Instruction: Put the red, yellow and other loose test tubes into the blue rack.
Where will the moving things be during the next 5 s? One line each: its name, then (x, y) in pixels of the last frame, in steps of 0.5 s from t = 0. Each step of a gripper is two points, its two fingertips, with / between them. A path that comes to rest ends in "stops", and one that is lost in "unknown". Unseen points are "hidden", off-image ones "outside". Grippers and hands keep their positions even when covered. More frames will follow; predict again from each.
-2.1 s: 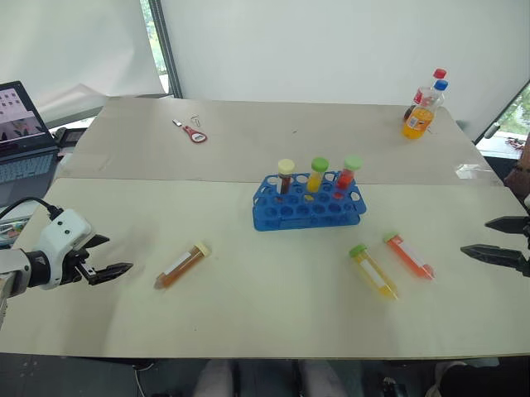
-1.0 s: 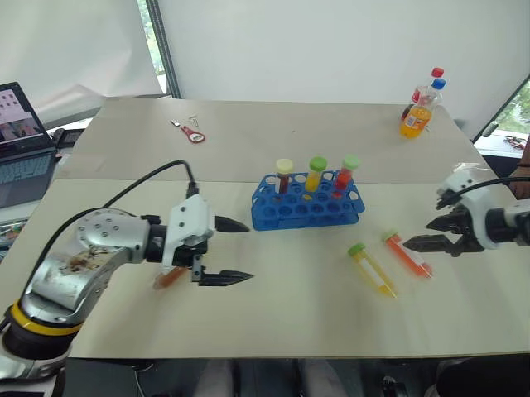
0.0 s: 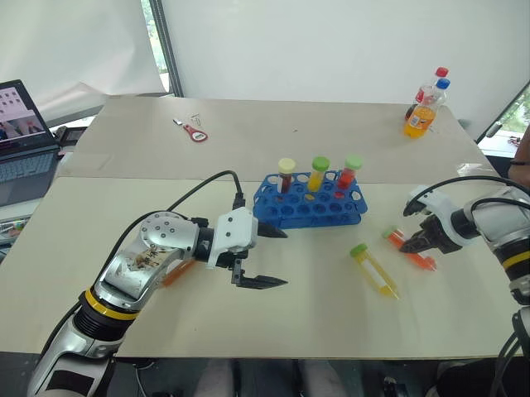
red test tube with green cap: (411, 250) (371, 177) (356, 183) (351, 187) (350, 197) (356, 200) stops
yellow test tube with green cap: (373, 271) (373, 271) (373, 271) (373, 271) (373, 271) (373, 271) (373, 271) (373, 271) (364, 252) (327, 186) (323, 187)
left gripper: (288, 282)/(288, 237) (282, 255)/(274, 213) (282, 243)/(274, 201) (282, 245)/(274, 204) (286, 242)/(276, 201) (284, 249)/(275, 208) (278, 280)/(280, 235) (278, 301)/(286, 252) (273, 287)/(274, 240) (266, 253)/(258, 213) (270, 243)/(258, 206)
right gripper: (398, 251)/(415, 237) (361, 180)/(380, 172) (348, 181)/(366, 176) (342, 183)/(362, 178) (333, 190)/(366, 183) (354, 217)/(391, 205) (357, 254)/(386, 238) (355, 273)/(377, 256) (351, 251)/(368, 241) (316, 179)/(337, 177) (312, 182)/(334, 179)

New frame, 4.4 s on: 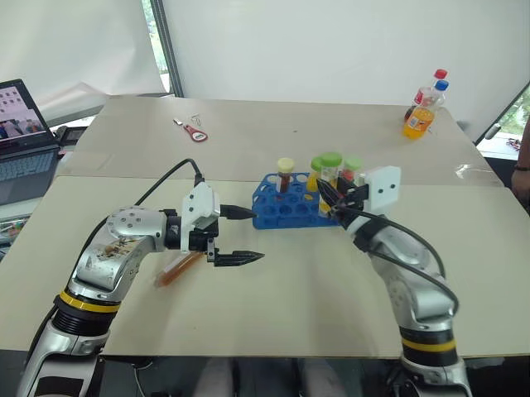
yellow test tube with green cap: (328, 185) (324, 187) (320, 188) (319, 198) (319, 199) (324, 200) stops
brown test tube with cream cap: (181, 265) (181, 265) (181, 265) (181, 265) (181, 265) (182, 264) (189, 257) (222, 232) (298, 187) stops
left gripper: (265, 255)/(258, 215) (269, 245)/(258, 207) (273, 235)/(259, 199) (256, 221)/(240, 187) (215, 241)/(200, 210) (197, 270)/(183, 244) (202, 260)/(190, 242) (236, 233)/(225, 219) (312, 184)/(296, 174) stops
right gripper: (316, 179)/(338, 176) (313, 181)/(334, 179) (309, 183)/(331, 181) (304, 203)/(339, 192) (305, 253)/(326, 224) (307, 286)/(312, 243) (322, 298)/(325, 254) (348, 291)/(356, 249) (326, 249)/(349, 213) (329, 246)/(355, 213) (333, 245)/(362, 214)

